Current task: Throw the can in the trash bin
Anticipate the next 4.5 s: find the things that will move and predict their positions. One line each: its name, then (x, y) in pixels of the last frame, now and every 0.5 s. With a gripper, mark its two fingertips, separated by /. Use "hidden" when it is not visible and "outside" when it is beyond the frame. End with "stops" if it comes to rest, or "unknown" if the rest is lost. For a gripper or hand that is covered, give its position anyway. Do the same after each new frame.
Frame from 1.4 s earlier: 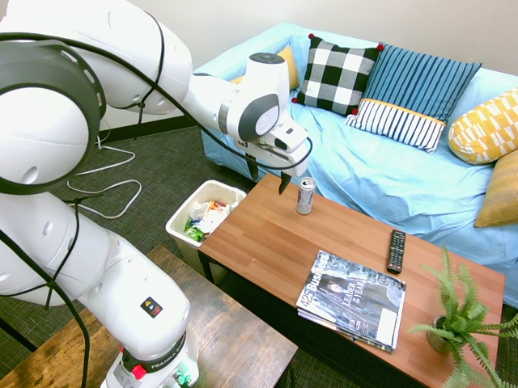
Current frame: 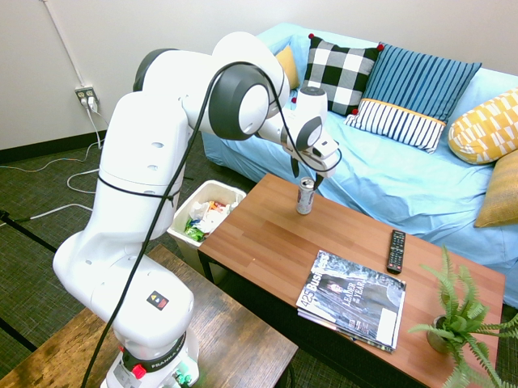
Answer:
silver drink can: (305, 196) (305, 196) (305, 196) (298, 190) (278, 174) (250, 174) (227, 177) (219, 180) (208, 182) (205, 183)
gripper: (317, 188)/(300, 176) (316, 197)/(300, 185) (315, 195)/(300, 184) (315, 194)/(305, 187) (294, 169)/(285, 164) (253, 173)/(244, 170) (231, 174)/(221, 172) (224, 177)/(214, 176) (210, 176)/(200, 175) (210, 180)/(201, 180)

